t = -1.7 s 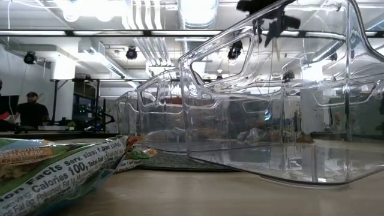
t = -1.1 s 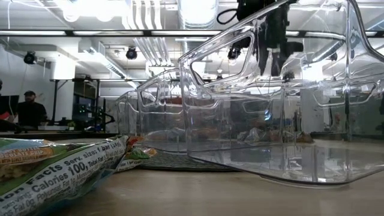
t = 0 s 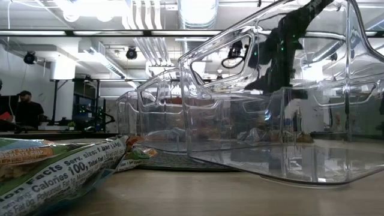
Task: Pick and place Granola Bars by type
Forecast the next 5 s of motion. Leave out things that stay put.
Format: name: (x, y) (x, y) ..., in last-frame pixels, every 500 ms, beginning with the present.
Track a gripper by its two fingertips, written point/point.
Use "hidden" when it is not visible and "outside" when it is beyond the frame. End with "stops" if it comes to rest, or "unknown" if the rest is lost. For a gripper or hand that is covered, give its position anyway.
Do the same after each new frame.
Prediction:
blue-wrapped granola bar: (251, 134) (251, 134) (251, 134) (251, 134) (251, 134) (251, 134) (250, 134) (249, 134) (244, 121) (236, 99) (228, 76)
robot's right gripper: (271, 119)/(271, 119) (274, 132)/(274, 132) (287, 132)/(287, 132) (270, 119)/(270, 119) (264, 119)/(272, 119) (261, 123)/(273, 124) (260, 132)/(273, 134) (258, 139)/(269, 140) (261, 139)/(264, 139) (260, 117)/(262, 117) (232, 74)/(233, 75)

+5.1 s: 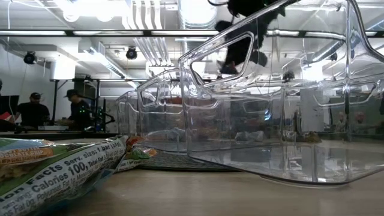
blue-wrapped granola bar: (227, 72) (196, 105) (177, 130) (177, 133) stops
robot's right gripper: (223, 69)/(225, 70) (189, 75)/(191, 76) (181, 65)/(188, 70) outside outside outside outside outside outside outside outside

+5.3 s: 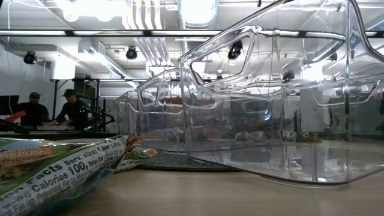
green and blue chocolate chip granola bar: (57, 174) (57, 174) (57, 174) (57, 174) (57, 174) (57, 174) (59, 179) (48, 181) (58, 156) (89, 58) (143, 2)
robot's left gripper: outside (146, 10)/(99, 22) (158, 42)/(113, 59) outside/(129, 16) outside/(83, 37) (148, 83)/(63, 128) (142, 141)/(65, 175) (113, 154)/(68, 172) (124, 137)/(95, 148) (129, 79)/(103, 87) outside

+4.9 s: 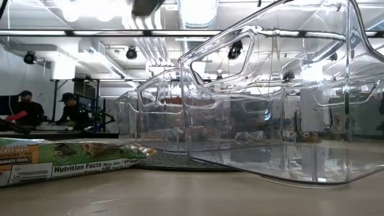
green and blue chocolate chip granola bar: (143, 2) hidden hidden (188, 16) (173, 58) (168, 84) (166, 101) (166, 128) (166, 134) stops
robot's left gripper: outside outside outside (173, 18)/(173, 17) (158, 60)/(158, 59) (156, 84)/(157, 83) (144, 97)/(142, 96) (150, 93)/(148, 92) (156, 70)/(154, 66) outside outside

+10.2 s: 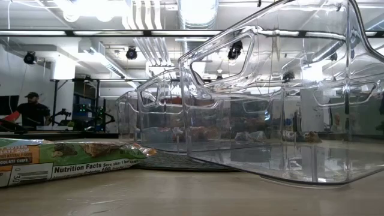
granola bar with orange wrapper ends: hidden hidden (212, 6) (193, 36) (174, 75) (165, 105) (156, 136) stops
robot's right gripper: outside outside (243, 6)/(244, 8) (193, 44)/(194, 46) (169, 64)/(173, 69) (158, 40)/(163, 48) outside outside outside outside outside

